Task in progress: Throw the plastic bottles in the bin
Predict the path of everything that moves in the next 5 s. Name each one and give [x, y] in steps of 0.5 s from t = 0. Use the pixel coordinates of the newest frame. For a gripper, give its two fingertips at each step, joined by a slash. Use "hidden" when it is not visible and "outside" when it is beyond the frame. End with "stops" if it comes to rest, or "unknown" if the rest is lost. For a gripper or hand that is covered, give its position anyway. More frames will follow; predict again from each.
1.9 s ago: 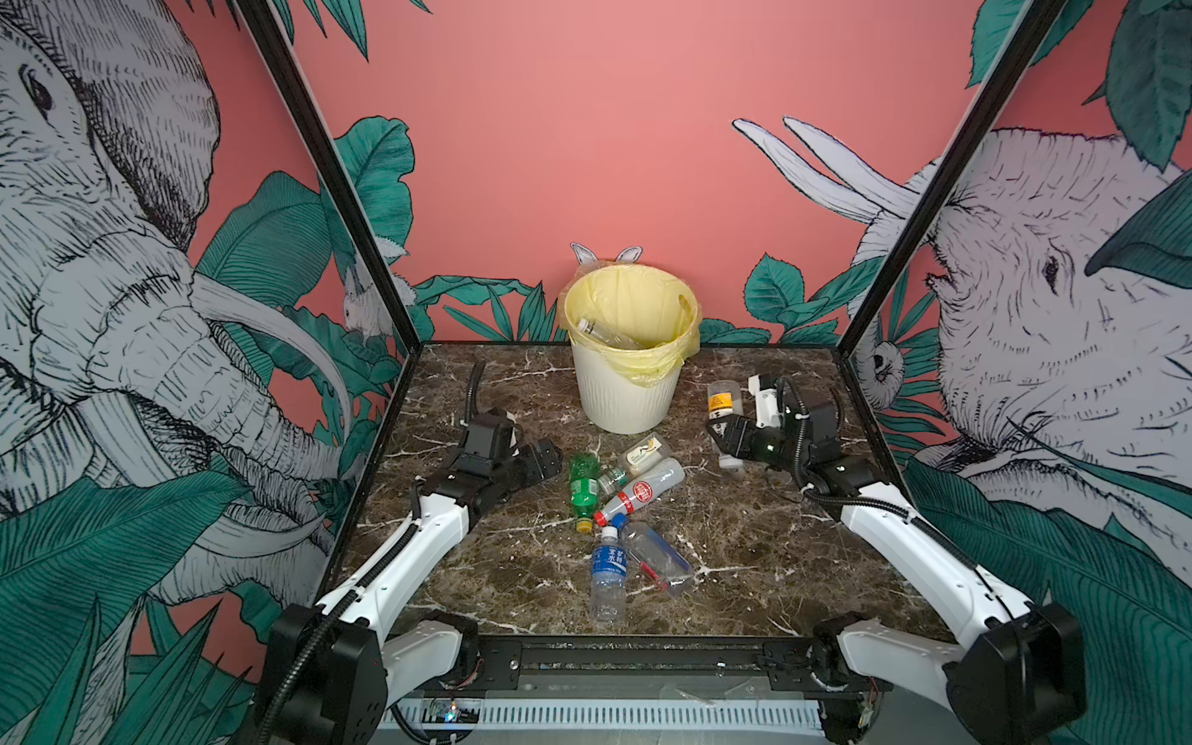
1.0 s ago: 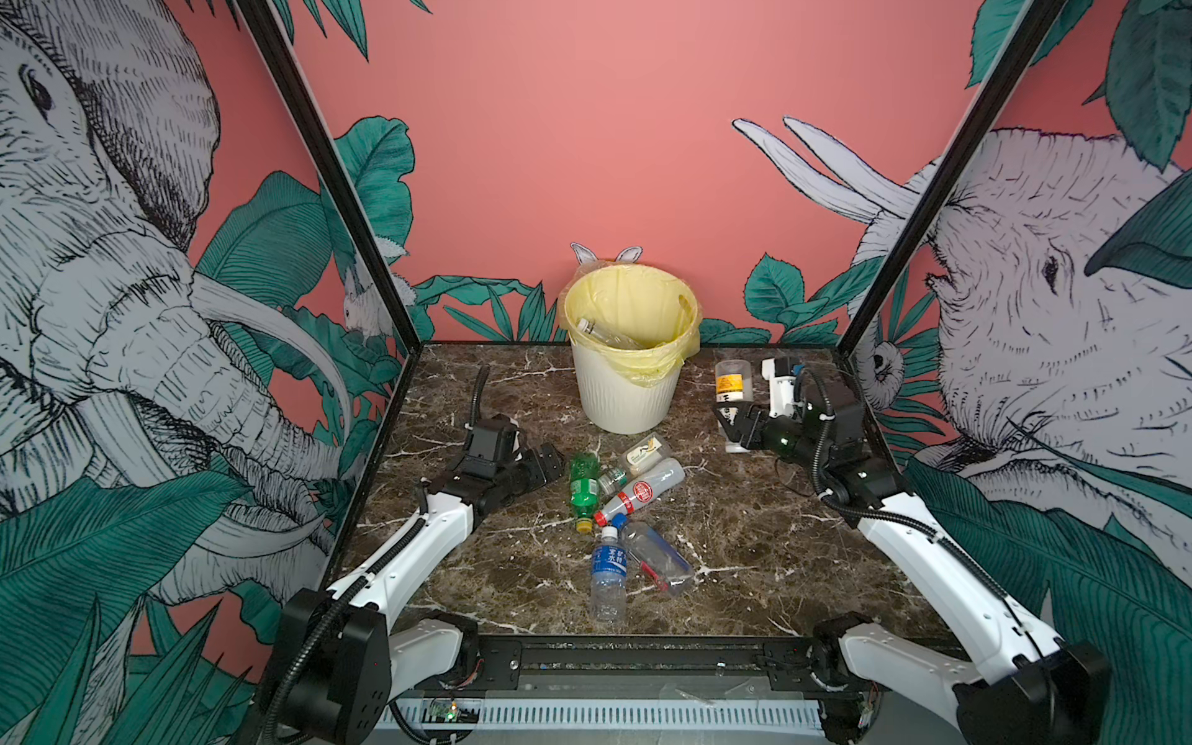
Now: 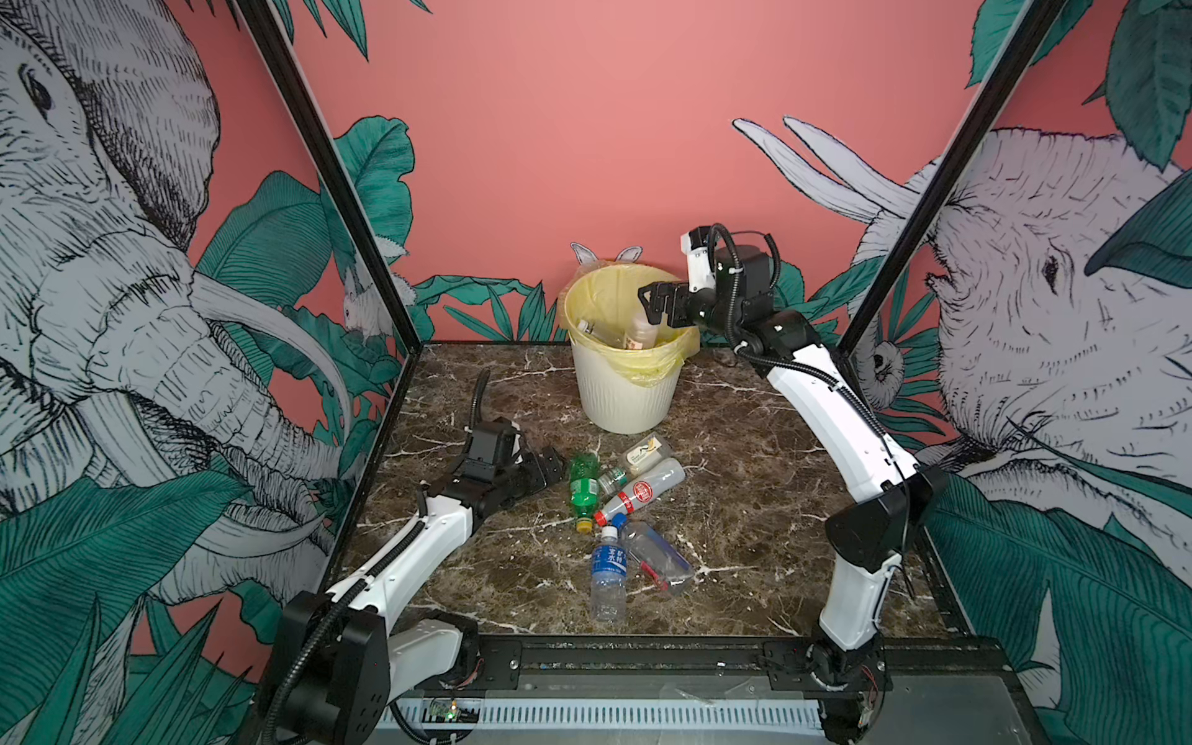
robot's left gripper: [530, 480]/[565, 461] [528, 480]/[564, 462] [530, 482]/[566, 464] [538, 489]/[573, 470] [548, 497]/[584, 480] [557, 497]/[593, 482] [561, 496]/[598, 483] [567, 495]/[601, 484] [572, 495]/[599, 487] [567, 495]/[590, 489] [563, 494]/[586, 489]
robot's right gripper: [642, 289]/[683, 285] [692, 316]/[736, 309] [691, 377]/[733, 372] [692, 404]/[732, 402] [692, 418]/[731, 419] [694, 430]/[732, 433] stops

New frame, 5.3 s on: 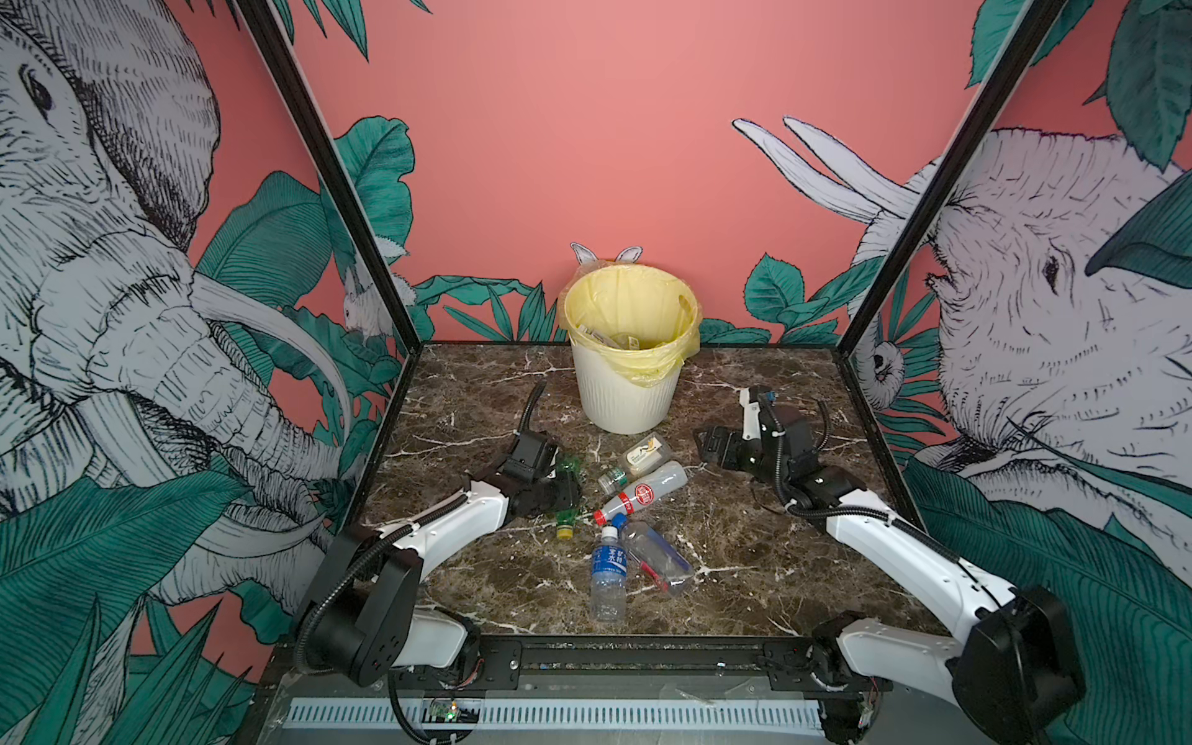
green bottle with yellow cap: [566, 495] [563, 488] [557, 466] [551, 452] [551, 432] [544, 430] [574, 361] [646, 335] stops
robot's left gripper: [561, 495]/[583, 490] [557, 488]/[579, 483] [553, 470]/[575, 465] [545, 456]/[567, 451] [549, 429]/[572, 424] [541, 430]/[564, 426] [571, 362]/[593, 358] [603, 297]/[638, 279] [556, 282]/[594, 268] [546, 350]/[586, 340] [528, 389]/[571, 381]
robot's right gripper: [695, 430]/[731, 437] [696, 436]/[731, 444] [695, 443]/[731, 452] [690, 446]/[725, 456] [690, 445]/[725, 456] [693, 439]/[728, 451] [698, 437]/[733, 449] [706, 436]/[741, 449] [706, 442]/[741, 455] [713, 446]/[749, 463] [724, 443]/[760, 464]

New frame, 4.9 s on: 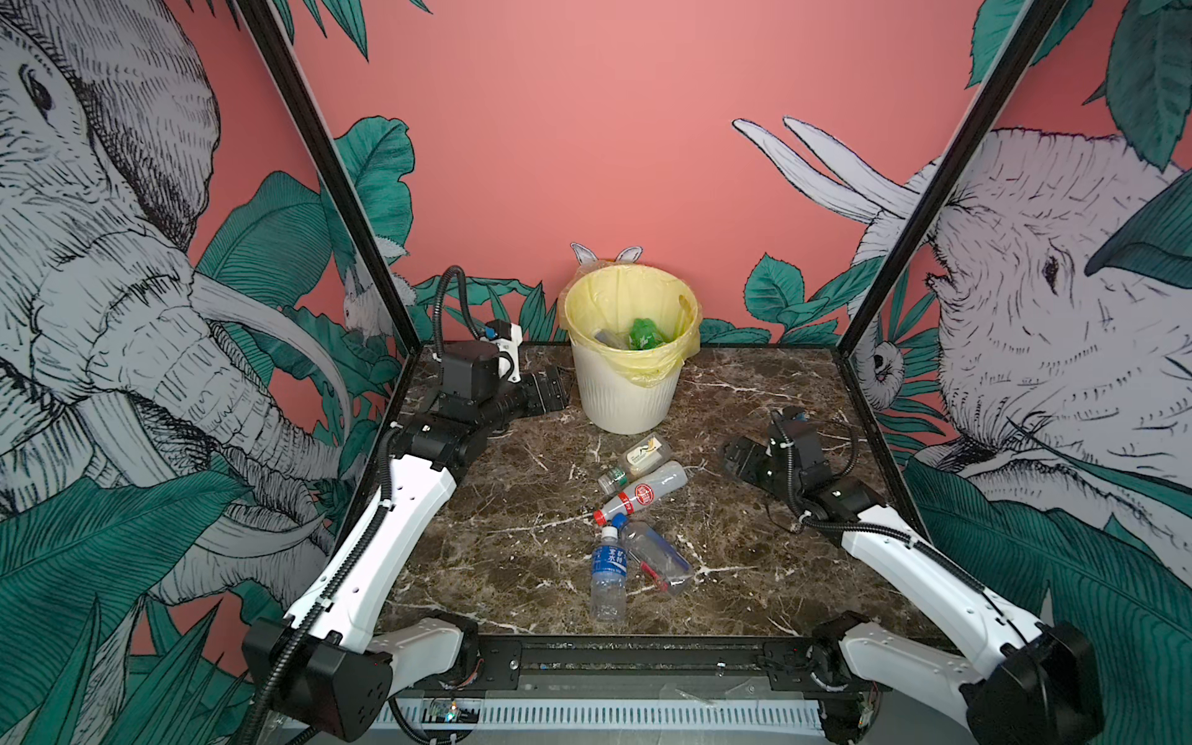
robot's left gripper: [529, 381]/[572, 374] [529, 420]/[571, 412] [532, 442]/[572, 433] [533, 463]/[572, 453] [532, 475]/[571, 463] [529, 475]/[568, 463] [522, 479]/[562, 466] [516, 477]/[558, 465] stops
robot's right gripper: [723, 444]/[759, 464] [724, 446]/[760, 468] [717, 457]/[751, 481] [708, 465]/[740, 491] [683, 482]/[718, 497] [663, 511]/[698, 509] [647, 546]/[680, 527] [638, 563]/[669, 536] [634, 567]/[660, 542] [634, 564]/[654, 544] [635, 547]/[657, 527]

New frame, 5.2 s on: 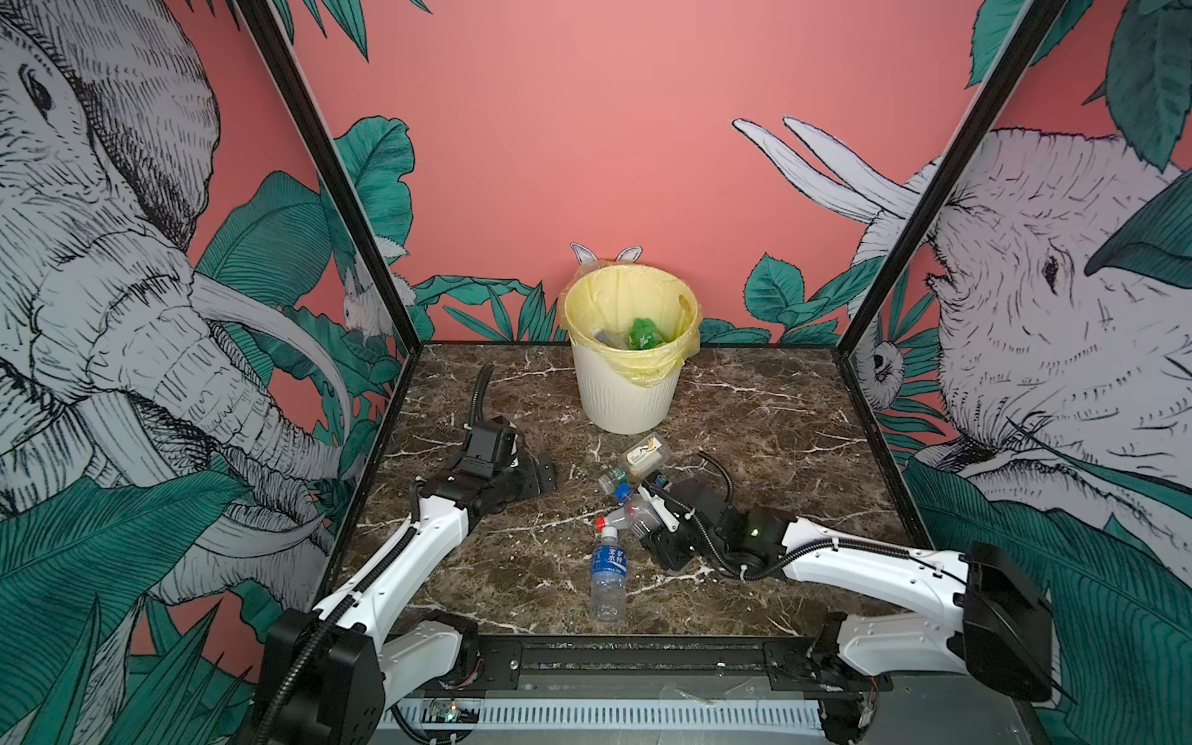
clear bottle with blue cap: [652, 529] [652, 495] [663, 462] [672, 446] [680, 426] [687, 387] [685, 376] [629, 339] [614, 328] stops
robot's left gripper: [513, 482]/[555, 468] [514, 482]/[555, 467] [514, 482]/[555, 467] [514, 482]/[555, 467] [514, 482]/[555, 467] [514, 482]/[555, 467] [514, 486]/[555, 471] [519, 484]/[558, 468] [522, 485]/[561, 470] [526, 489]/[564, 472] [534, 507]/[571, 489]
robot's right gripper: [636, 543]/[658, 524] [632, 510]/[656, 497] [647, 466]/[670, 463] [657, 453]/[678, 453] [663, 431]/[683, 431] [672, 394]/[692, 394] [670, 383]/[691, 382] [634, 274]/[676, 280] [684, 315]/[729, 316] [685, 381]/[727, 380] [696, 415]/[737, 416]

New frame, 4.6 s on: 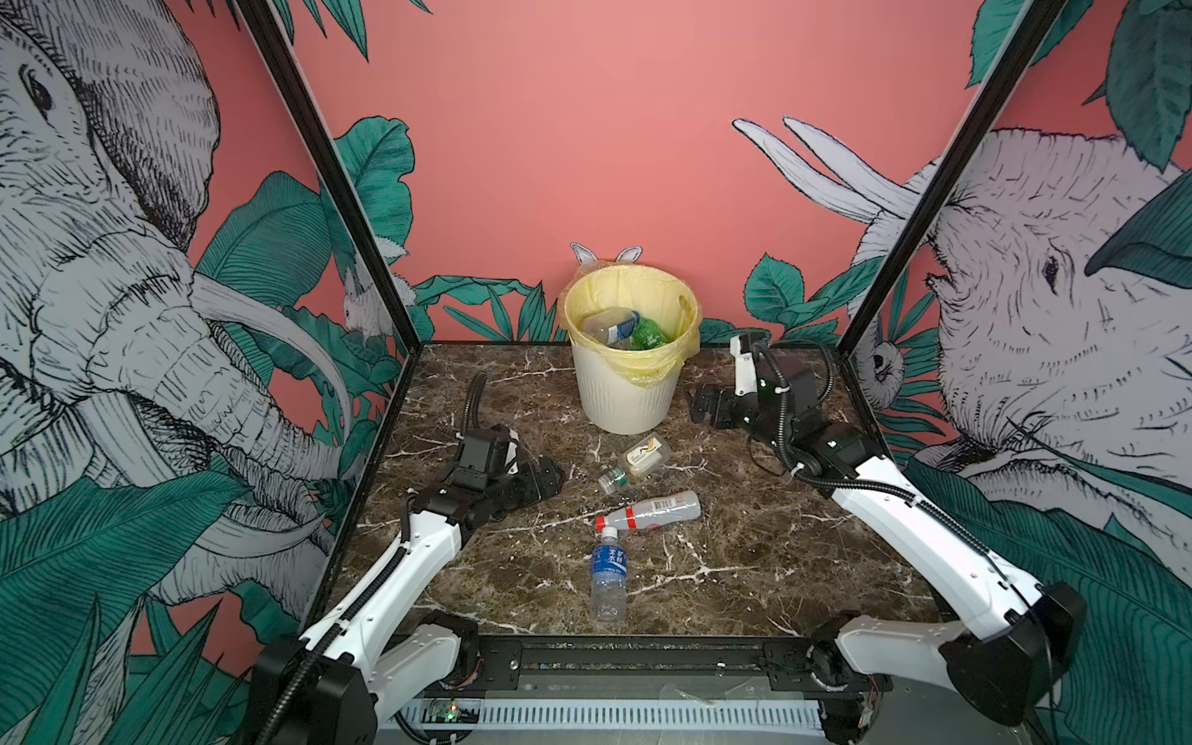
blue-label bottle with white cap: [609, 576] [609, 576] [609, 576] [609, 576] [609, 576] [609, 576] [609, 576] [606, 573] [602, 568] [601, 562] [598, 542]
robot's left gripper: [526, 491]/[564, 474] [537, 509]/[575, 491] [551, 524]/[589, 508] [561, 546]/[602, 534] [573, 562]/[616, 554] [584, 573]/[628, 566] [587, 579]/[629, 574] [593, 580]/[627, 577] [595, 573]/[621, 571] [595, 568]/[620, 566] [591, 550]/[615, 546]
robot's right gripper: [687, 385]/[729, 385] [697, 418]/[738, 420] [702, 433]/[742, 436] [705, 440]/[743, 446] [710, 443]/[748, 449] [712, 445]/[749, 452] [712, 451]/[750, 458] [713, 452]/[750, 459] [713, 452]/[750, 459] [712, 454]/[750, 463] [708, 456]/[745, 467]

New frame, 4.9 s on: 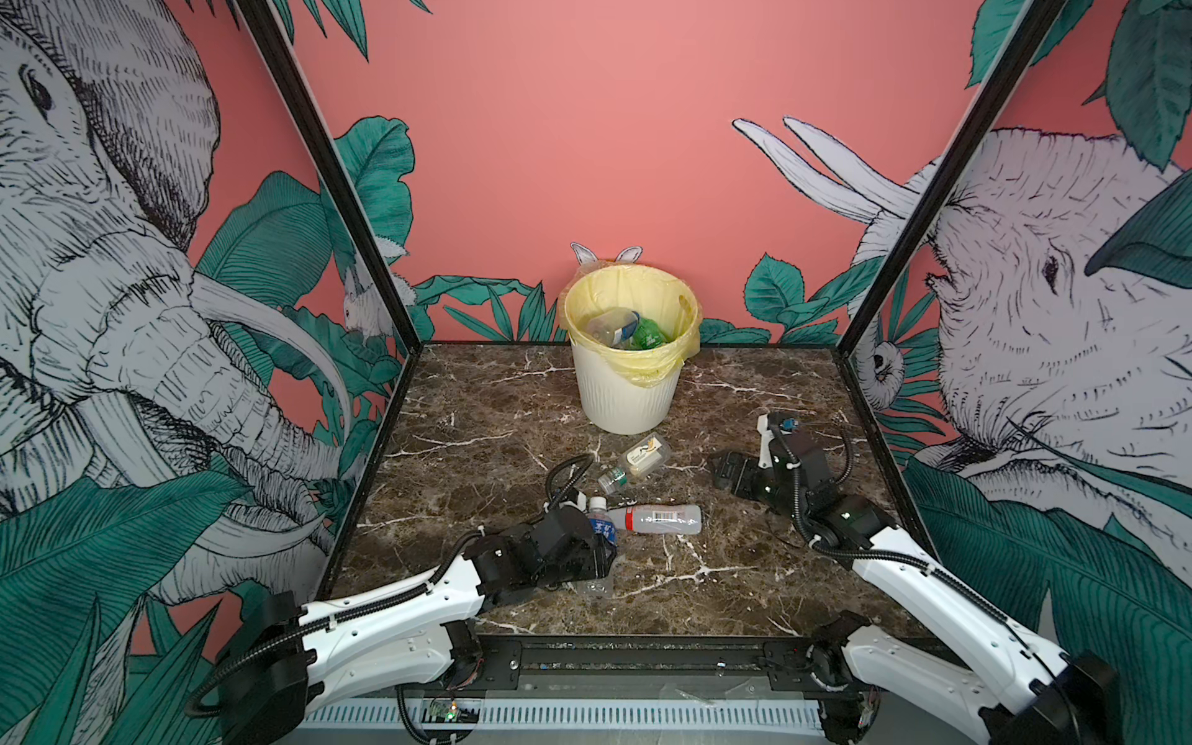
blue-label bottle with white cap: [600, 546] [590, 521] [589, 491] [581, 456] [583, 415] [583, 397] [589, 378] [651, 297] [656, 315] stops
robot's left gripper: [593, 553]/[617, 550] [585, 528]/[608, 523] [588, 501]/[611, 495] [580, 463]/[602, 455] [581, 423]/[602, 415] [581, 404]/[601, 397] [580, 385]/[603, 378] [620, 289]/[657, 274] [556, 271]/[599, 259] [534, 351]/[574, 337] [528, 368]/[568, 358]
robot's right gripper: [708, 456]/[746, 467] [704, 456]/[741, 469] [700, 458]/[737, 471] [699, 453]/[736, 466] [702, 446]/[737, 460] [707, 438]/[741, 454] [707, 438]/[741, 454] [709, 434]/[742, 450] [716, 434]/[749, 451] [723, 430]/[752, 455] [729, 453]/[755, 486]

